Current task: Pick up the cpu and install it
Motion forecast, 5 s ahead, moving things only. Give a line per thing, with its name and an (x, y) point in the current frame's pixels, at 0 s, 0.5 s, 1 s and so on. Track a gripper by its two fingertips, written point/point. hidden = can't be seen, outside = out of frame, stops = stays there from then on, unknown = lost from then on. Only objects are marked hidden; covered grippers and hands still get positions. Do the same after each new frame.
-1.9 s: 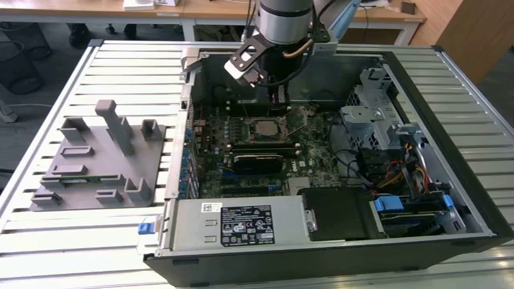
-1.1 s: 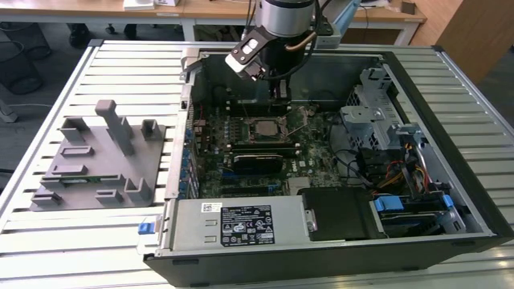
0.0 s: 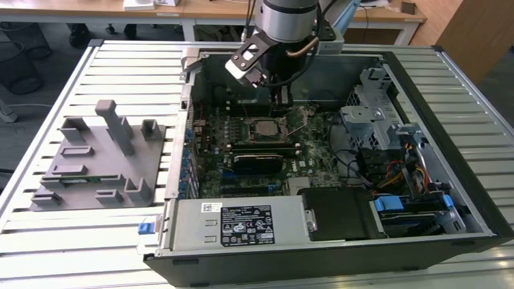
gripper: (275, 120)/(275, 120) (279, 120)/(279, 120) (285, 120)/(285, 120) (291, 119)/(291, 119) (294, 117)/(294, 117) (298, 116)/(298, 116) (303, 116)/(303, 115) (305, 115)/(305, 115) (309, 115)/(309, 115) (312, 114)/(312, 114) (314, 113)/(314, 113)

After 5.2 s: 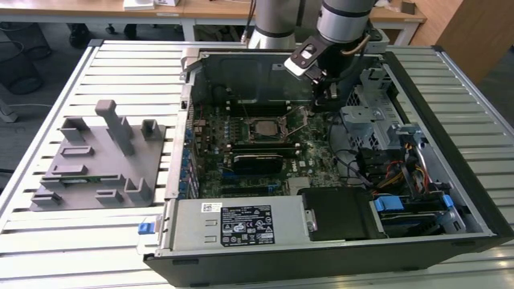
gripper: (314, 114)/(314, 114) (314, 116)/(314, 115) (314, 118)/(314, 118) (312, 118)/(312, 118) (309, 118)/(309, 118) (306, 118)/(306, 118) (303, 118)/(303, 118) (301, 118)/(300, 118) (298, 118)/(298, 118) (295, 119)/(295, 119) (292, 119)/(292, 119)

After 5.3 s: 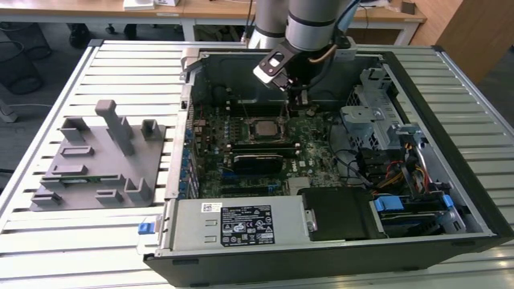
metal CPU socket load plate: (285, 118) (283, 117) (281, 117) (278, 118) (275, 119) (272, 119) (270, 121) (268, 122) (267, 124) stops
gripper: (291, 119)/(291, 119) (288, 119)/(288, 119) (286, 119)/(286, 119) (281, 120)/(281, 120) (275, 121)/(275, 121) (272, 122)/(272, 122) (267, 123)/(267, 123) (264, 124)/(264, 124) (260, 124)/(260, 124) (257, 126)/(257, 126) (254, 128)/(254, 127)

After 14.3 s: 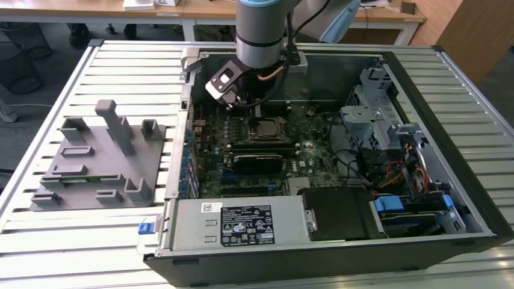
gripper: (252, 127)/(252, 127) (253, 131)/(253, 130) (257, 131)/(257, 130) (261, 130)/(261, 130) (264, 130)/(264, 130) (266, 130)/(266, 130) stops

